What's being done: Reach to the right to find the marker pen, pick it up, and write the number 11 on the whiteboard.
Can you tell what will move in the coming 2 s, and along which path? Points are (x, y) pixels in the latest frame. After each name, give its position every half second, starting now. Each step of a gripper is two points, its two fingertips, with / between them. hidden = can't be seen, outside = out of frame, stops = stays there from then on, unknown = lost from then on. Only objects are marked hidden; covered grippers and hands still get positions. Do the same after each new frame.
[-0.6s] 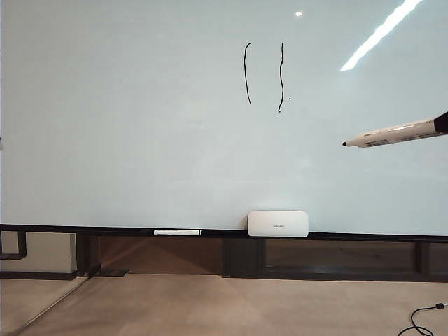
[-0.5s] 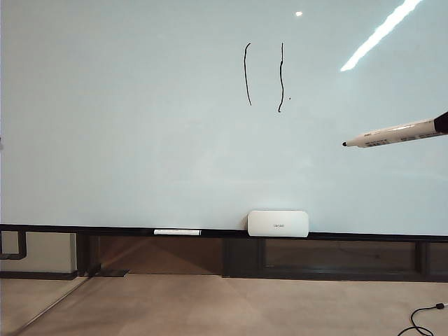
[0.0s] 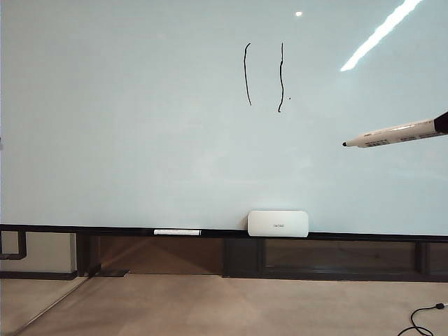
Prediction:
white marker pen: (396, 134) (426, 141) hidden hidden hidden
robot's left gripper: (22, 145)/(22, 145) (11, 147)/(11, 147) outside stops

